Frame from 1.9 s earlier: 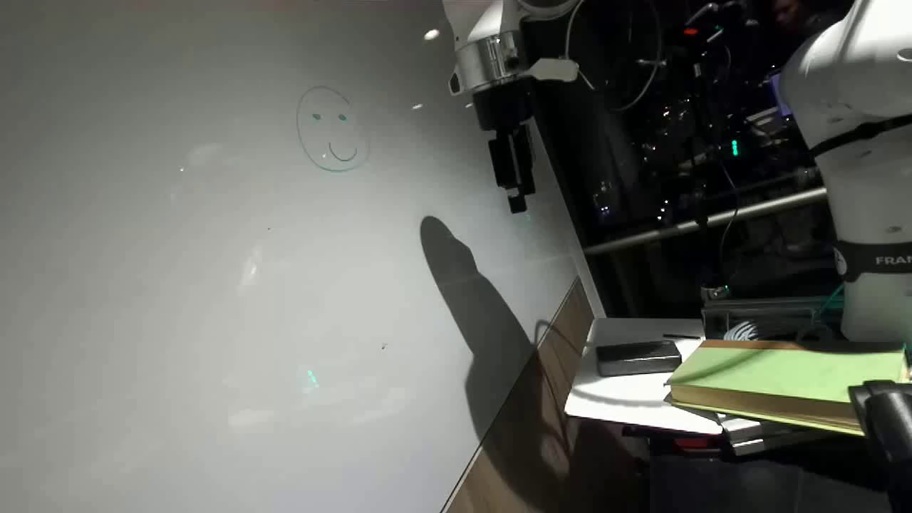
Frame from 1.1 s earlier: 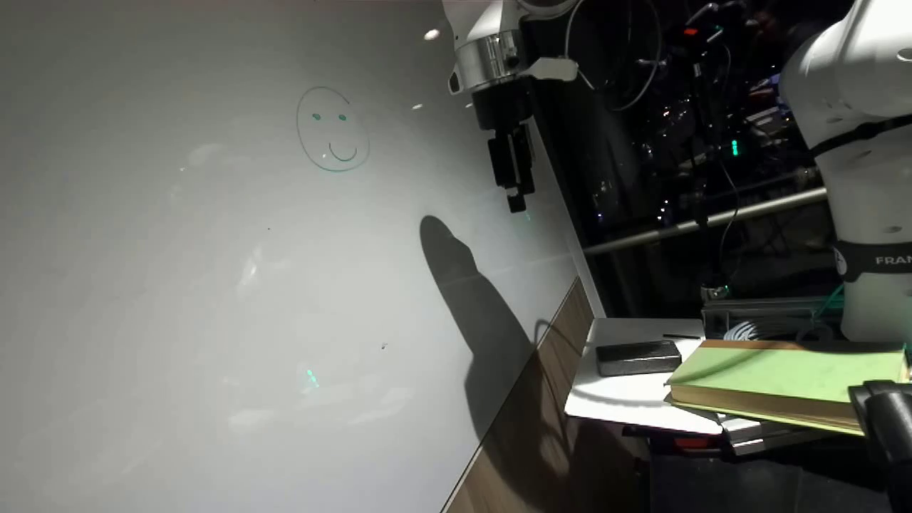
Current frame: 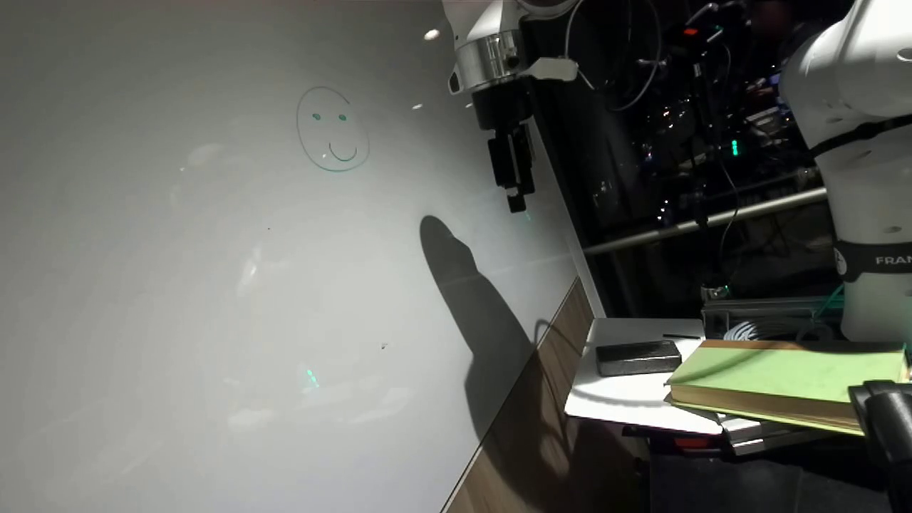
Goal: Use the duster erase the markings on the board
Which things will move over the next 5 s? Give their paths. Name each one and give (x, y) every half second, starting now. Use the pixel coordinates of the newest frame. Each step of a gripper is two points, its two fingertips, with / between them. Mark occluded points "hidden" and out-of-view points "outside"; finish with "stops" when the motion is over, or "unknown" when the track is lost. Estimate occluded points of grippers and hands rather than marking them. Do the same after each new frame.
black whiteboard duster: (638, 358) (638, 358) (638, 358) (638, 358) (638, 358) (638, 358) (638, 358) (638, 358) (638, 358) (583, 325) (520, 287)
gripper: (528, 193)/(519, 210) (528, 194)/(519, 211) (543, 220)/(538, 238) (568, 245)/(567, 265) (593, 283)/(599, 306) (618, 321)/(629, 348) (620, 329)/(632, 356) (620, 334)/(633, 361) (624, 343)/(631, 359) (613, 339)/(620, 354) (522, 281)/(522, 293)

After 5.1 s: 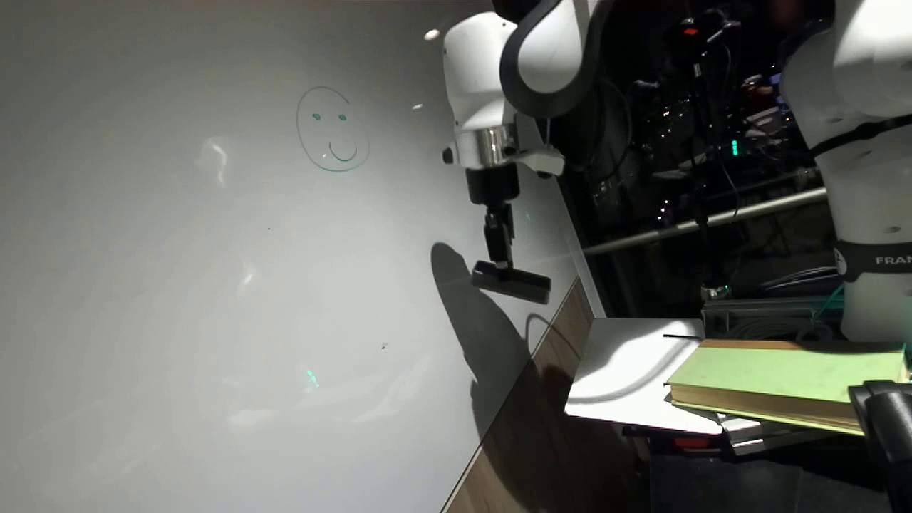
black whiteboard duster: (512, 282) (417, 200) (370, 151) (332, 99) (335, 88) (394, 165) (409, 186) (354, 165) (289, 139) (286, 141) (308, 152)
gripper: (507, 268)/(505, 280) (419, 180)/(408, 187) (386, 153)/(370, 158) (348, 88)/(327, 88) (351, 78)/(331, 79) (405, 148)/(391, 157) (423, 171)/(410, 181) (380, 153)/(363, 161) (308, 121)/(283, 126) (303, 123)/(280, 130) (323, 134)/(305, 144)

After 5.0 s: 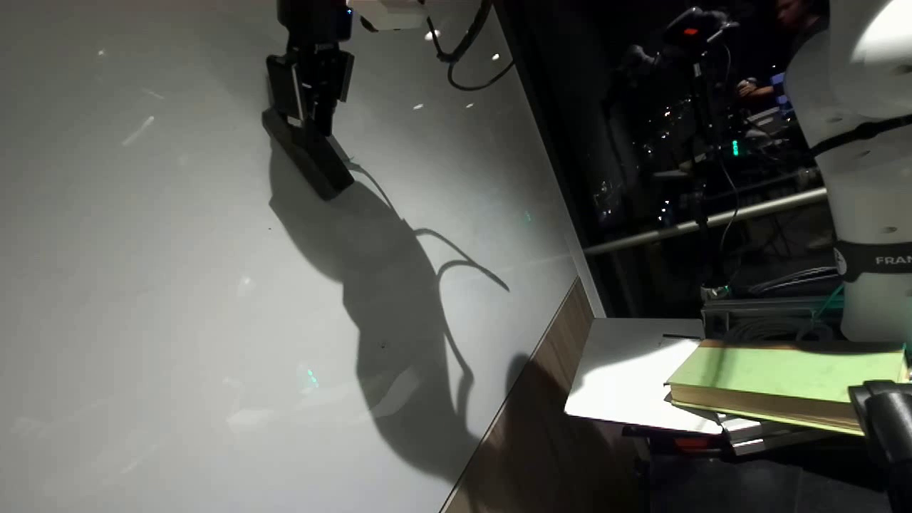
black whiteboard duster: (308, 152) (357, 160) (369, 157) (359, 127) (337, 107) (296, 116) (354, 189) (472, 259) (577, 313) (609, 341) (599, 344)
gripper: (323, 134)/(305, 144) (370, 141)/(356, 153) (382, 142)/(368, 154) (371, 107)/(355, 118) (352, 87)/(334, 98) (305, 91)/(283, 101) (339, 146)/(322, 160) (482, 251)/(477, 269) (579, 294)/(579, 313) (607, 324)/(608, 343) (589, 323)/(588, 341)

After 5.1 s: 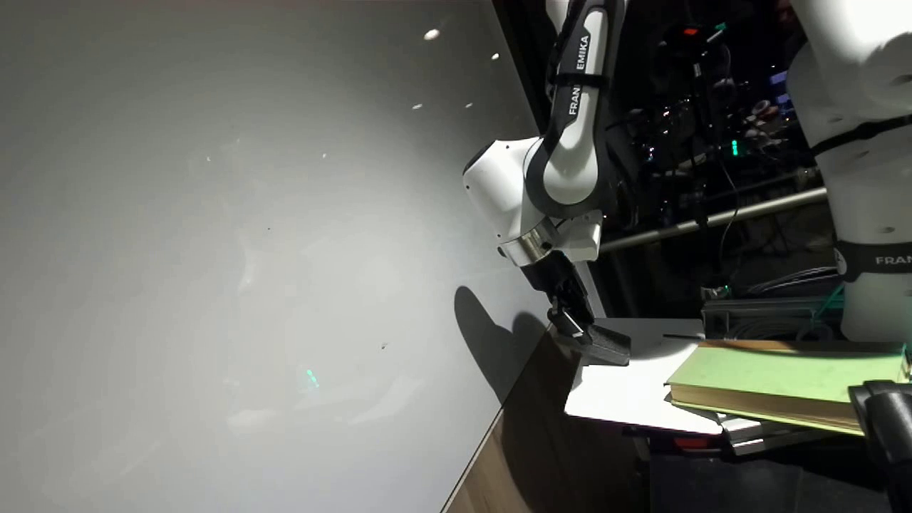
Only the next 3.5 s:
gripper: (587, 323)/(586, 341) (598, 330)/(596, 347) (594, 328)/(592, 347) (592, 311)/(590, 339) (599, 281)/(601, 303) (554, 215)/(556, 228) (583, 169)/(590, 174) (584, 171)/(591, 176)

